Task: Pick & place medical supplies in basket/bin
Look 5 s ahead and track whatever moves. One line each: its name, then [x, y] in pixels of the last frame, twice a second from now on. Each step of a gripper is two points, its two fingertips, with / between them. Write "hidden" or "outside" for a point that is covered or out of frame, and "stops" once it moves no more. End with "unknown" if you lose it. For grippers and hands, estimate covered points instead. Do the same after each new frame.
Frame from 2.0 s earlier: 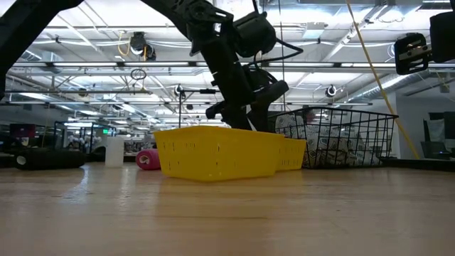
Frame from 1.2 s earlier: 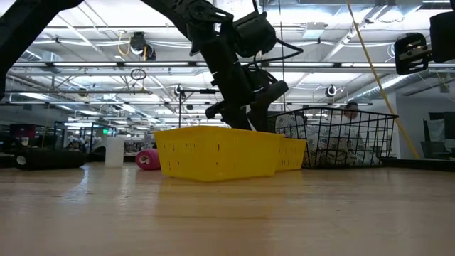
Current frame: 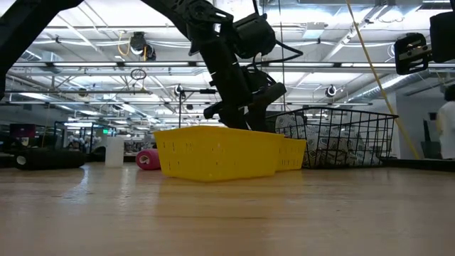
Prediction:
robot's left gripper: [254, 140]/[265, 138] [254, 140]/[265, 138] [252, 140]/[267, 138] [253, 136]/[267, 133] [253, 119]/[267, 115] [210, 81]/[222, 78] [152, 95]/[166, 93] [119, 122]/[134, 121] [108, 124]/[129, 125] [104, 142]/[124, 143] [106, 143]/[124, 143]

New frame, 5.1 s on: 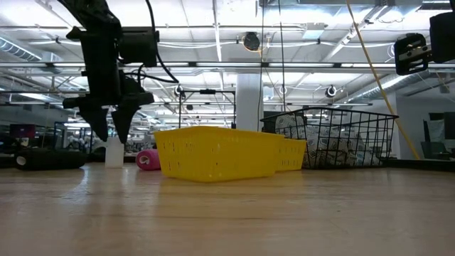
robot's left gripper: [107, 143]/[123, 143] [109, 143]/[121, 143] [109, 143]/[122, 143] [107, 143]/[124, 143] [107, 143]/[125, 143] [108, 143]/[125, 143] [99, 151]/[117, 152] [106, 150]/[123, 150] [107, 148]/[124, 148] [107, 148]/[124, 148] [113, 148]/[124, 147]

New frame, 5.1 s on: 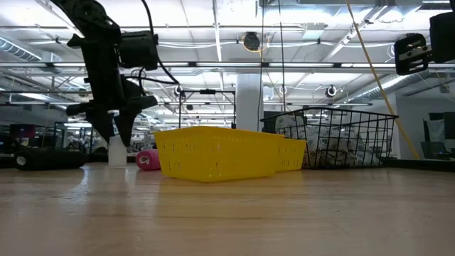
small translucent white bottle: [117, 151] [187, 87] [224, 90] [252, 109] [266, 125] [262, 131] hidden hidden hidden hidden hidden
robot's left gripper: [117, 147]/[129, 146] [180, 95]/[189, 89] [236, 35]/[243, 26] [272, 94]/[281, 89] [264, 121]/[274, 119] [260, 125]/[271, 123] [260, 145]/[271, 144] [261, 145]/[275, 143] [257, 132]/[277, 126] [221, 80]/[236, 74] [120, 107]/[139, 104]

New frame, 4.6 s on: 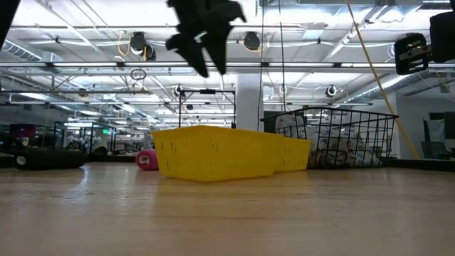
black bandage roll: [50, 159] [50, 159] [46, 159] [49, 155] [103, 125] [191, 66] [208, 110] [203, 128] [195, 134] [196, 134] [198, 150]
yellow plastic basket: [217, 154] [217, 154] [217, 154] [217, 154] [217, 154] [217, 154] [217, 154] [217, 154] [205, 153] [204, 153] [199, 153]
robot's left gripper: [211, 78]/[226, 73] [106, 114]/[126, 112] [33, 156]/[59, 160] [30, 167]/[55, 171] [101, 131]/[107, 129] [196, 66]/[199, 59] [207, 120]/[213, 116] [199, 140]/[206, 137] [190, 145]/[197, 142] [191, 144]/[198, 142] [188, 164]/[195, 163]

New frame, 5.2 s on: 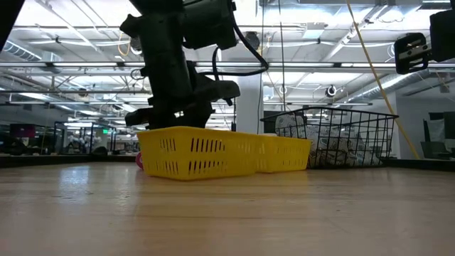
black bandage roll: [199, 151] [204, 159] stops
pink bandage roll: [153, 159] [153, 159] [153, 159] [153, 159] [153, 158] [152, 153] [160, 136] [184, 93] [194, 90] [188, 132] [188, 141]
robot's left gripper: [188, 164]/[197, 163] [189, 154]/[208, 149] [182, 104]/[197, 96] [165, 121]/[180, 119] [150, 164]/[169, 166] [152, 166]/[167, 167] [160, 139]/[171, 138] [194, 91]/[205, 81] [200, 100]/[211, 88] [188, 148]/[203, 141] [186, 154]/[200, 149]

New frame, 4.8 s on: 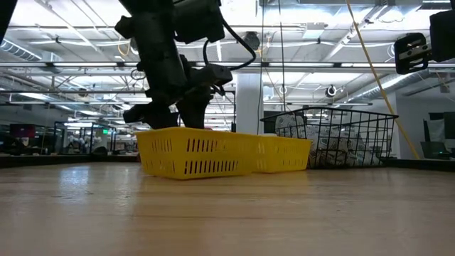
robot's left gripper: [187, 153]/[202, 147] [185, 161]/[200, 156] [190, 161]/[207, 154] [190, 160]/[216, 148] [198, 151]/[220, 140] [195, 136]/[215, 124] [183, 91]/[201, 79] [154, 96]/[173, 90] [144, 133]/[167, 127] [138, 160]/[162, 158] [143, 159]/[165, 159]

